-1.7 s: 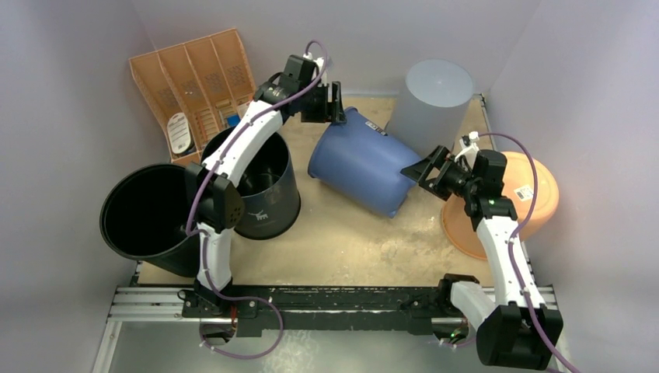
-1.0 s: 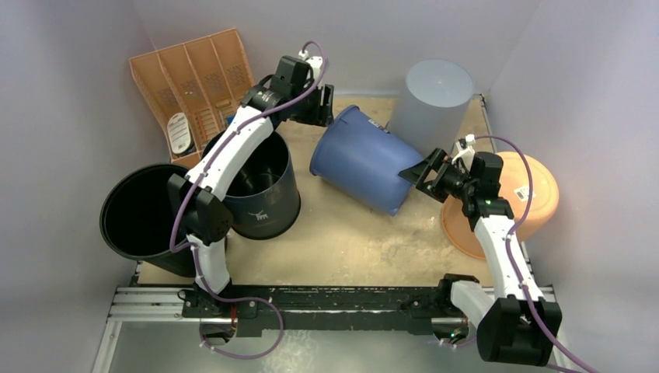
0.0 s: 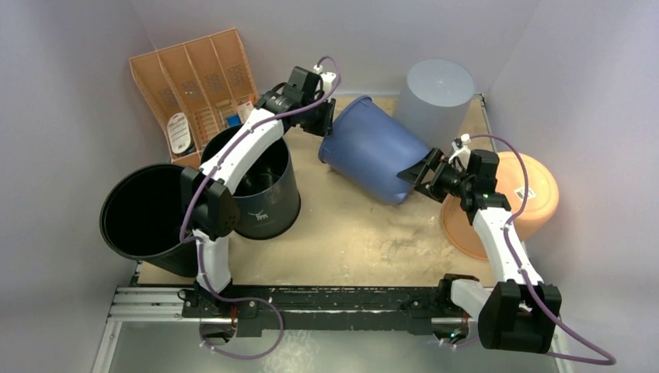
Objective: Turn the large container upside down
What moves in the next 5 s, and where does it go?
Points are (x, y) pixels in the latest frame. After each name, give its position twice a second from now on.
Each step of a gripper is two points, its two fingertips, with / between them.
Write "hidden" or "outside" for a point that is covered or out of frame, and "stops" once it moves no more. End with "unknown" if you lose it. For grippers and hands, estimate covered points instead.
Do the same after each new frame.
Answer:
blue plastic bucket: (373, 149) (377, 145) (378, 142) (372, 142) (365, 142) (366, 142) (367, 142) (369, 141) (379, 140) (391, 143) (396, 150)
robot's left gripper: (328, 132)/(333, 134) (330, 133)/(332, 133) (331, 135)/(333, 135) (324, 138)/(326, 139) (317, 140)/(318, 140) (319, 141)/(320, 142) (321, 143)/(322, 144) (319, 143)/(320, 144) (324, 145)/(326, 146) (353, 167)/(353, 167) (357, 169)/(358, 170)
robot's right gripper: (399, 174)/(414, 186) (402, 169)/(418, 182) (412, 158)/(429, 175) (411, 155)/(429, 172) (420, 134)/(437, 150) (410, 136)/(425, 149) (408, 132)/(421, 142) (409, 131)/(422, 141) (412, 131)/(426, 138) (412, 137)/(428, 143) (411, 141)/(428, 148)

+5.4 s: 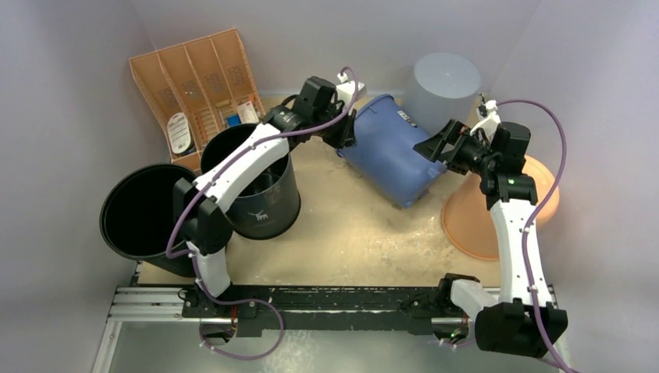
blue plastic bucket: (392, 149) (390, 149) (390, 149) (390, 149) (390, 149) (390, 149) (388, 148) (383, 144) (385, 144) (394, 142) (398, 134)
robot's left gripper: (355, 143)/(356, 144) (351, 113)/(353, 114) (342, 108)/(354, 112) (341, 107)/(354, 108) (350, 115)/(359, 117) (355, 117)/(358, 118) (351, 120)/(354, 121) (346, 117)/(349, 118) (346, 115)/(349, 116) (344, 126)/(346, 126) (342, 134)/(344, 134)
robot's right gripper: (416, 146)/(436, 155) (422, 147)/(445, 157) (424, 152)/(448, 161) (424, 152)/(449, 162) (426, 156)/(450, 168) (422, 168)/(445, 182) (415, 161)/(435, 174) (409, 159)/(426, 169) (407, 161)/(424, 170) (406, 129)/(422, 133) (400, 97)/(417, 102)

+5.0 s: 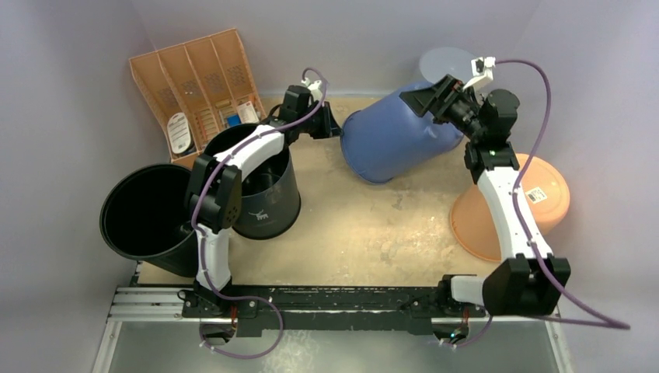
blue plastic bucket: (398, 134) (387, 132) (382, 136) (376, 125) (363, 94) stops
dark navy bin with white deer logo: (253, 182) (253, 182) (253, 182) (253, 182) (253, 182) (253, 182) (258, 180) (296, 170) (377, 172) (352, 183) (346, 186)
robot's left gripper: (342, 134)/(344, 134) (333, 121)/(346, 122) (300, 78)/(318, 79) (279, 118)/(297, 121) (271, 133)/(289, 139) (264, 151)/(284, 159) (291, 164)/(294, 165) (331, 160)/(332, 160) (364, 137)/(365, 136) (325, 143)/(326, 143) (311, 148)/(312, 148)
robot's right gripper: (400, 96)/(416, 100) (379, 98)/(395, 105) (390, 118)/(413, 119) (375, 157)/(400, 160) (363, 108)/(387, 110) (388, 126)/(415, 126) (389, 138)/(417, 140) (407, 128)/(439, 132) (431, 121)/(468, 126) (404, 148)/(434, 150) (393, 161)/(415, 167)

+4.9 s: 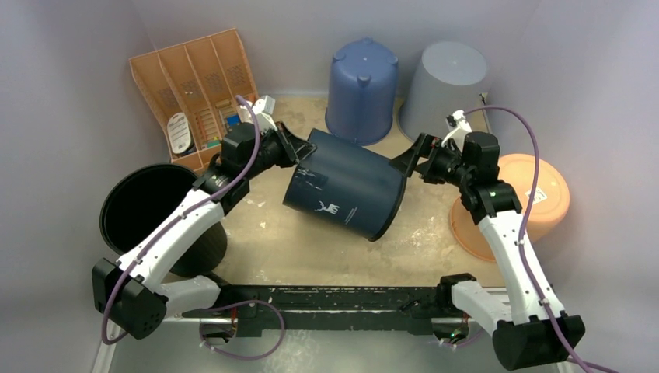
dark navy bin with white deer logo: (346, 184) (349, 194) (351, 191) (397, 167) (408, 161) (403, 162) (402, 164) (402, 164) (402, 164) (403, 164) (411, 165)
large black ribbed bin: (163, 219) (163, 219) (163, 219) (163, 219) (163, 219) (163, 219) (163, 219) (163, 219) (200, 201) (220, 156) (217, 156)
robot's left gripper: (313, 148)/(314, 148) (304, 166)/(309, 166) (300, 163)/(312, 163) (284, 153)/(305, 154) (265, 138)/(289, 136) (244, 134)/(269, 130) (180, 139)/(215, 131) (188, 189)/(214, 185) (233, 176)/(236, 176) (239, 122)/(241, 121) (230, 123)/(232, 122)
robot's right gripper: (391, 161)/(414, 166) (387, 173)/(403, 181) (397, 170)/(398, 170) (414, 138)/(414, 138) (421, 131)/(421, 131) (365, 148)/(377, 142) (359, 135)/(389, 121) (358, 128)/(391, 116) (358, 127)/(390, 115) (336, 137)/(365, 124) (371, 144)/(404, 138)

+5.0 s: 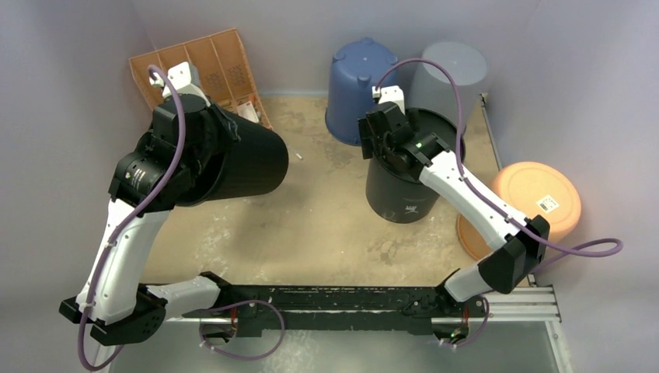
dark navy bin with white deer logo: (412, 165) (422, 167) (424, 167) (424, 167) (424, 167) (424, 167) (424, 167) (428, 168) (435, 171) (442, 169) (451, 164)
large black ribbed bin: (216, 157) (229, 160) (233, 148) (233, 127) (248, 121) (263, 118) (288, 118) (313, 139) (325, 175) (287, 178) (252, 175)
robot's left gripper: (230, 123)/(233, 122) (248, 128)/(251, 127) (248, 119)/(251, 118) (222, 100)/(224, 99) (236, 93)/(238, 92) (242, 91)/(243, 90) (261, 91)/(263, 90) (301, 121)/(303, 120) (302, 148)/(304, 147) (267, 146)/(269, 145) (254, 143)/(256, 142)
robot's right gripper: (374, 144)/(408, 139) (375, 140)/(410, 133) (318, 116)/(345, 104) (324, 129)/(334, 122) (324, 131)/(323, 122) (333, 130)/(333, 129) (354, 127)/(355, 127) (366, 131)/(366, 131) (355, 119)/(356, 118) (359, 148)/(371, 143) (385, 151)/(401, 146)

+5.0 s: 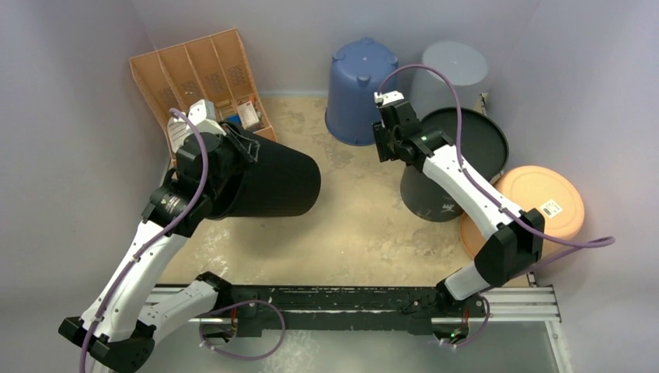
large black ribbed bin: (249, 175) (262, 174) (275, 155) (288, 140) (300, 136) (328, 147) (349, 185) (354, 199) (349, 200) (341, 203) (334, 205)
robot's left gripper: (254, 143)/(256, 142) (255, 148)/(257, 147) (243, 123)/(244, 122) (254, 115)/(255, 114) (262, 112)/(263, 111) (286, 137)/(292, 131) (310, 159)/(318, 153) (319, 159)/(327, 156) (305, 163)/(319, 161) (299, 171)/(303, 171) (289, 177)/(292, 177)
robot's right gripper: (386, 151)/(402, 146) (346, 130)/(372, 123) (350, 136)/(358, 129) (355, 140)/(356, 131) (367, 131)/(367, 131) (382, 131)/(382, 131) (370, 147)/(370, 147) (352, 157)/(352, 157) (359, 145)/(359, 145) (369, 162)/(383, 157) (372, 198)/(395, 194)

